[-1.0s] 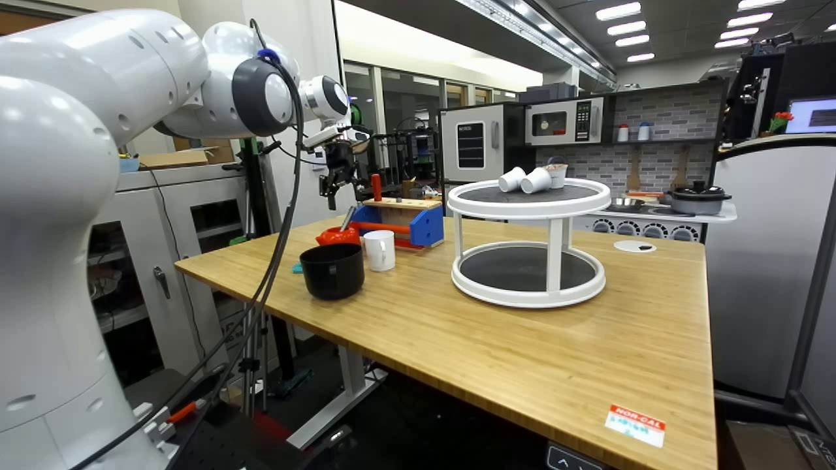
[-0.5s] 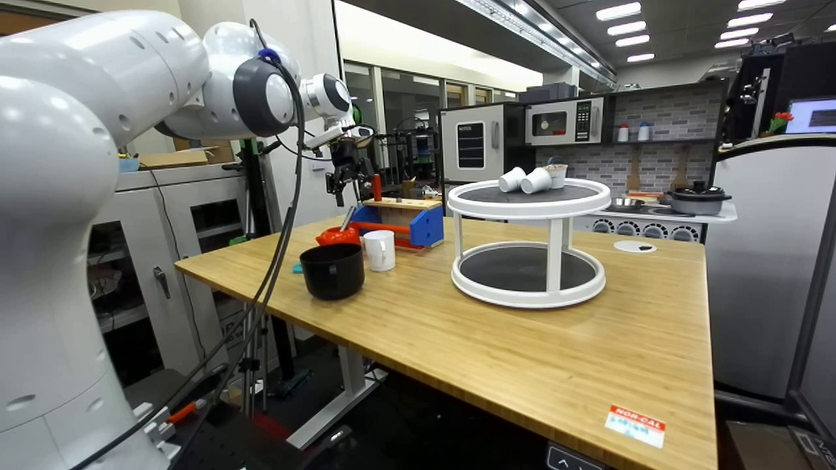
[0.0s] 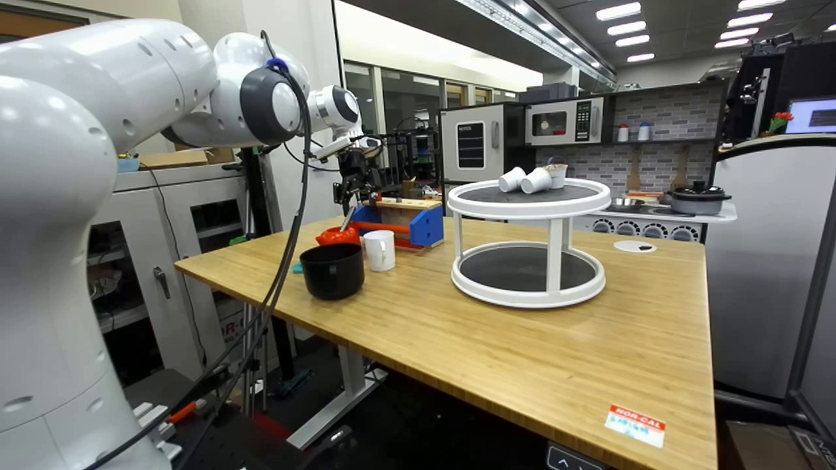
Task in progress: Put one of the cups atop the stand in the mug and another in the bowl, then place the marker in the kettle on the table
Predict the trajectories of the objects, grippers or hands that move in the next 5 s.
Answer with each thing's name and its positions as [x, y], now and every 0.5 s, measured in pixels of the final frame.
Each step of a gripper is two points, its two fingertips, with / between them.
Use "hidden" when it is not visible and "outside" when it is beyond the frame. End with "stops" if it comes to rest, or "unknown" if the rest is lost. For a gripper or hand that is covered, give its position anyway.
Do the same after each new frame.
marker with blue cap: [341, 232] [341, 232] [341, 232] [341, 232] [342, 232] [350, 231] [352, 231] [349, 229] [333, 215] [329, 212] [332, 202]
gripper: [372, 209]/[348, 217] [370, 210]/[346, 217] [367, 212]/[343, 220] [367, 212]/[342, 220] [364, 216]/[347, 222] [358, 221]/[353, 222] [358, 221]/[353, 222] [356, 218]/[351, 220] [339, 204]/[335, 206] [334, 201]/[330, 203] [336, 186]/[332, 189]

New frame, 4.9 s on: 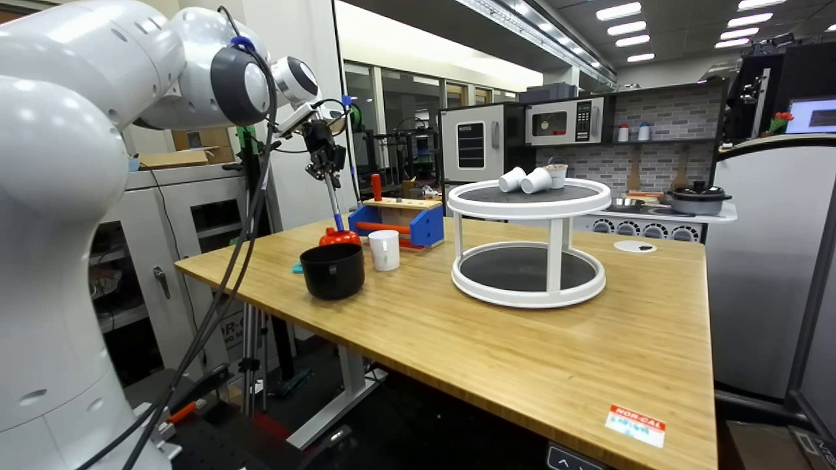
marker with blue cap: [333, 204] [325, 193] [295, 196] [294, 211] [293, 225] [290, 233] [284, 238] [278, 242] [272, 244] [267, 247] [274, 271]
gripper: [337, 189]/[333, 191] [327, 179]/[323, 182] [295, 181]/[291, 183] [300, 197]/[295, 200] [298, 220]/[293, 222] [290, 221]/[285, 223] [284, 226]/[279, 228] [280, 227]/[274, 229] [275, 234]/[269, 236] [273, 236]/[267, 238] [282, 234]/[262, 238]

